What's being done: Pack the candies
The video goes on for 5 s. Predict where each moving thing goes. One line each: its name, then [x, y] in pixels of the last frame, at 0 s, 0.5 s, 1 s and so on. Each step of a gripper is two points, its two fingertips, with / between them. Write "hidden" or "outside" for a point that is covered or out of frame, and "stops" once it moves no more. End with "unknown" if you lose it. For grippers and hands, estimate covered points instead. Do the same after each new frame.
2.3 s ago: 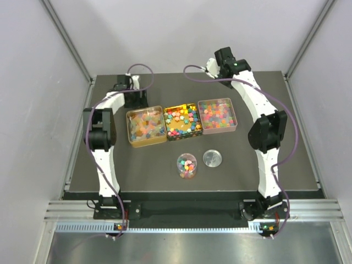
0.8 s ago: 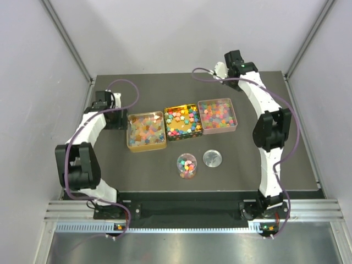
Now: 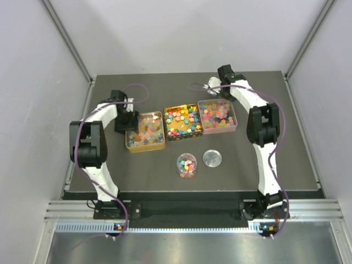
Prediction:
tan tin of pastel candies: [145, 131] [160, 125] [179, 124] [188, 124] [195, 125] stops
green and gold tin of star candies: [183, 122] [197, 120] [216, 123] [225, 124] [233, 125] stops
pink tin of bright candies: [217, 116] [231, 118] [251, 122] [261, 124] [269, 125] stops
robot's left gripper: [126, 134]/[138, 133] [145, 125]/[156, 126] [162, 123]/[173, 125] [175, 121]/[186, 125] [168, 106]/[179, 109] [160, 125]/[160, 125] [169, 131]/[169, 131] [171, 134]/[171, 134] stops
robot's right gripper: [235, 99]/[235, 98] [237, 103]/[238, 102] [249, 100]/[250, 99] [256, 87]/[257, 86] [246, 93]/[246, 92] [241, 99]/[241, 98] [225, 93]/[224, 92] [220, 90]/[219, 89] [217, 97]/[216, 96] [212, 105]/[211, 104] [213, 113]/[212, 112]

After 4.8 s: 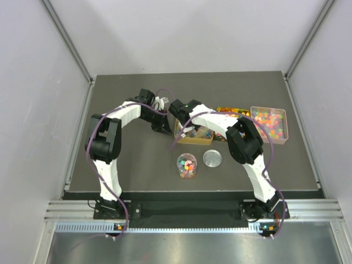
tan tin of pastel candies: [194, 126] [193, 128] [193, 130] [192, 130] [193, 130] [193, 130] [193, 130] [193, 130] [192, 131] [190, 132] [187, 133]
robot's left gripper: [173, 134]/[173, 134] [172, 134]/[172, 134] [173, 134]/[173, 134] [173, 134]/[173, 134] [173, 133]/[173, 133] [174, 134]/[174, 134] [174, 133]/[174, 133] [173, 134]/[173, 134] [173, 134]/[173, 134] [171, 127]/[171, 127] [162, 123]/[162, 123]
robot's right gripper: [213, 112]/[212, 111] [212, 115]/[211, 114] [211, 118]/[210, 117] [207, 118]/[207, 117] [211, 112]/[210, 111] [224, 97]/[223, 96] [221, 97]/[220, 96] [217, 100]/[217, 99] [211, 107]/[210, 106] [208, 115]/[207, 114] [209, 121]/[209, 120]

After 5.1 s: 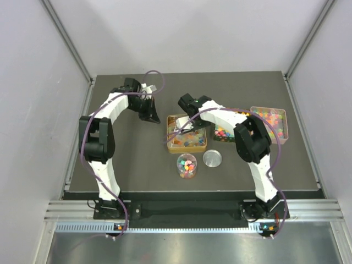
metal scoop: [184, 124] [184, 117] [182, 115] [180, 116] [181, 118] [181, 120] [189, 121] [200, 121] [201, 125] [197, 130] [196, 131]
robot's left gripper: [160, 122]/[160, 122] [158, 119]/[158, 119] [172, 120]/[174, 121] [171, 120]/[172, 120] [172, 122]/[172, 122] [172, 122]/[173, 122] [167, 120]/[169, 120] [154, 126]/[156, 126] [153, 140]/[156, 139] [160, 144]/[162, 144] [164, 147]/[166, 147]
robot's right gripper: [210, 122]/[210, 121] [212, 116]/[212, 115] [212, 115]/[212, 114] [209, 117]/[209, 116] [202, 117]/[202, 115] [191, 116]/[191, 115] [196, 124]/[196, 122] [211, 121]/[211, 119] [209, 117]/[209, 116] [205, 118]/[204, 117] [201, 125]/[200, 124]

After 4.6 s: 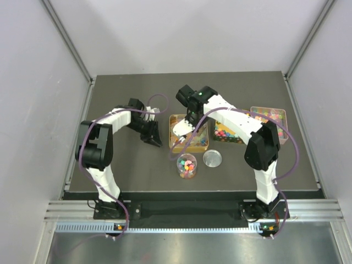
metal scoop: [196, 131] [196, 130] [195, 130] [195, 130] [195, 129] [197, 131] [197, 138] [195, 135] [193, 132] [191, 132] [189, 133]
robot's left gripper: [161, 146]/[163, 145] [165, 148]/[167, 148] [168, 151]/[170, 151] stops
robot's right gripper: [203, 120]/[202, 119] [200, 126]/[199, 125] [201, 123]/[200, 122] [197, 124]/[196, 123] [196, 126]/[195, 125] [204, 122]/[203, 121] [210, 127]/[209, 126] [206, 117]/[205, 116] [213, 110]/[212, 109] [211, 105]/[210, 104] [203, 114]/[202, 114]

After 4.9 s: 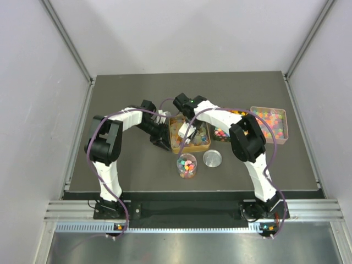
metal scoop: [189, 133] [186, 134] [184, 132] [187, 130] [190, 128] [187, 132] [185, 135] [183, 137] [183, 135] [187, 130] [197, 136]
robot's left gripper: [170, 149]/[171, 149] [169, 148]/[171, 148] [170, 148]/[172, 148] [170, 147]/[171, 146] [169, 146]/[170, 146] [167, 144]/[168, 144] [167, 144]/[168, 144] [166, 144]/[167, 143] [160, 135]/[161, 135] [148, 128]/[149, 128] [147, 127]/[149, 127]
robot's right gripper: [204, 114]/[203, 113] [196, 112]/[195, 111] [201, 115]/[200, 115] [214, 103]/[213, 102] [209, 104]/[208, 103] [202, 109]/[201, 108] [202, 115]/[201, 114] [197, 120]/[196, 119] [202, 130]/[201, 129] [206, 127]/[206, 126] [223, 121]/[222, 119]

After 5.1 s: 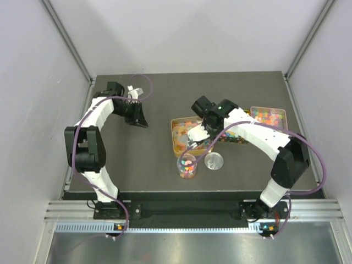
metal scoop: [198, 140] [196, 150] [190, 147] [181, 131] [178, 124] [177, 120] [175, 118] [173, 115] [183, 118] [183, 118] [179, 114]
robot's left gripper: [147, 126]/[148, 126] [146, 128]/[148, 127] [146, 125]/[149, 125] [160, 107]/[162, 107] [169, 115]/[171, 115] [174, 117]/[175, 117] [177, 115]/[178, 116] [164, 101]/[170, 105] [146, 108]/[146, 100] [165, 115]/[165, 110] [168, 116]/[168, 112]
robot's right gripper: [223, 124]/[222, 122] [223, 131]/[222, 130] [222, 131]/[221, 130] [209, 119]/[208, 117] [200, 117]/[200, 116] [199, 119]/[199, 117] [190, 115]/[190, 113] [187, 113]/[187, 111] [207, 123]/[206, 121] [199, 114]/[198, 112] [193, 113]/[193, 111]

